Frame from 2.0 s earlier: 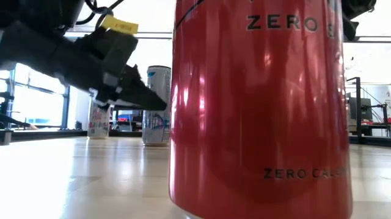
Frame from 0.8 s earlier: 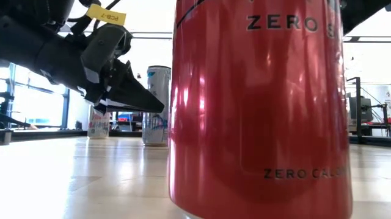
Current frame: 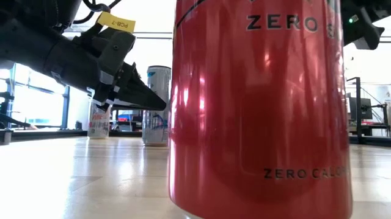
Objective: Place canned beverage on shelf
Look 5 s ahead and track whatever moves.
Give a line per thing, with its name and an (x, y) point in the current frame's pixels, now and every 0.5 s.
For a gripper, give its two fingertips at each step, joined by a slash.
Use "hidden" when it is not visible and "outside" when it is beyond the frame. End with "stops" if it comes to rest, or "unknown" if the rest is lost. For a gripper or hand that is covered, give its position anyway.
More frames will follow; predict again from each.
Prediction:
pink and white can: hidden (185, 108) (184, 108) (184, 107) (183, 106) (183, 105) (186, 90) hidden hidden hidden hidden
robot's left gripper: (165, 107)/(165, 107) (164, 107)/(164, 106) (163, 109)/(163, 109) (166, 107)/(166, 107) (170, 105)/(170, 105) (168, 102)/(168, 102) (156, 79)/(156, 78) stops
robot's right gripper: (213, 99)/(213, 99) (221, 85)/(223, 86) (202, 73)/(212, 81) (184, 68)/(192, 81) (179, 70)/(186, 81) (183, 65)/(188, 75) (190, 31)/(194, 45) outside (287, 6)/(294, 11) (314, 63)/(327, 64) (318, 78)/(333, 78)

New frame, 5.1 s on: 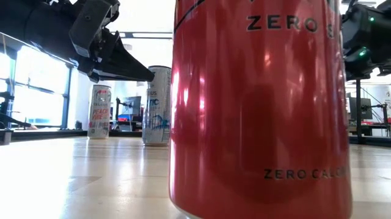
robot's right gripper: (317, 79)/(332, 79) (307, 79)/(320, 78) (308, 84)/(315, 83) (300, 85)/(304, 85) (288, 73)/(301, 75) (286, 89)/(307, 87) (295, 102)/(317, 99) (291, 110)/(312, 106) (292, 114)/(312, 109) (293, 118)/(311, 112) (290, 108)/(303, 105)

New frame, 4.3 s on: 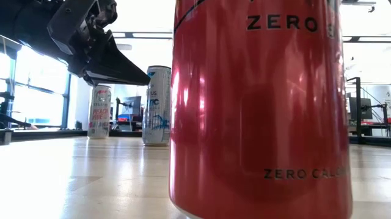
robot's left gripper: (149, 81)/(149, 81) (149, 82)/(149, 82) (148, 83)/(149, 82) (148, 83)/(148, 83) (148, 83)/(148, 83) (148, 84)/(148, 84) (147, 85)/(147, 85) (146, 88)/(146, 88) (142, 94)/(142, 94) stops
robot's right gripper: (293, 116)/(312, 111) (294, 115)/(309, 110) (285, 96)/(299, 94) (280, 107)/(294, 109) (275, 105)/(289, 109) (280, 86)/(293, 89) (272, 79)/(279, 80) (281, 90)/(290, 89) (278, 111)/(292, 108) stops

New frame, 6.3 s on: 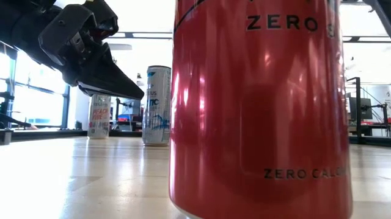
robot's right gripper: (278, 115)/(286, 110) (266, 82)/(282, 81) (289, 83)/(308, 87) (303, 87)/(324, 91) (308, 93)/(328, 96) (297, 96)/(321, 97) (294, 96)/(319, 95) (301, 94)/(326, 93) (300, 90)/(325, 88) (293, 72)/(317, 67) (298, 76)/(302, 76)

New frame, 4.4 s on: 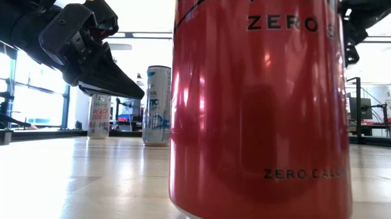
robot's left gripper: (143, 95)/(143, 95) (143, 95)/(143, 95) (143, 95)/(143, 95) (143, 96)/(143, 96) (143, 96)/(143, 96) (143, 96)/(143, 96) (144, 97)/(145, 97) (141, 102)/(141, 102) (141, 103)/(141, 102) (141, 103)/(141, 102) (144, 106)/(144, 106)
robot's right gripper: (295, 76)/(319, 72) (292, 71)/(302, 71) (312, 93)/(312, 93) (314, 94)/(314, 94) (315, 94)/(315, 94) (303, 84)/(303, 84) (289, 80)/(289, 80) (293, 92)/(293, 92) (299, 92)/(299, 92) (297, 74)/(297, 74) (288, 37)/(288, 37)

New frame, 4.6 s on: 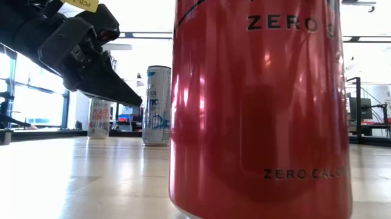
red Coca-Cola Zero can: (260, 76) (260, 76) (260, 76) (260, 76) (260, 76) (260, 76) (260, 76) (260, 76) (260, 76) (256, 77) (238, 79)
robot's left gripper: (141, 103)/(141, 103) (143, 102)/(144, 102) (145, 80)/(145, 80) (136, 68)/(136, 68) (117, 46)/(117, 46) (93, 31)/(93, 31) (94, 31)/(94, 31) (94, 32)/(93, 32) (92, 37)/(92, 37) (92, 40)/(91, 40) (91, 42)/(91, 42)
robot's right gripper: (295, 65)/(295, 65) (286, 31)/(286, 31) (280, 16)/(280, 16) (268, 18)/(268, 18) (241, 17)/(241, 17) outside outside outside outside outside outside/(236, 12)

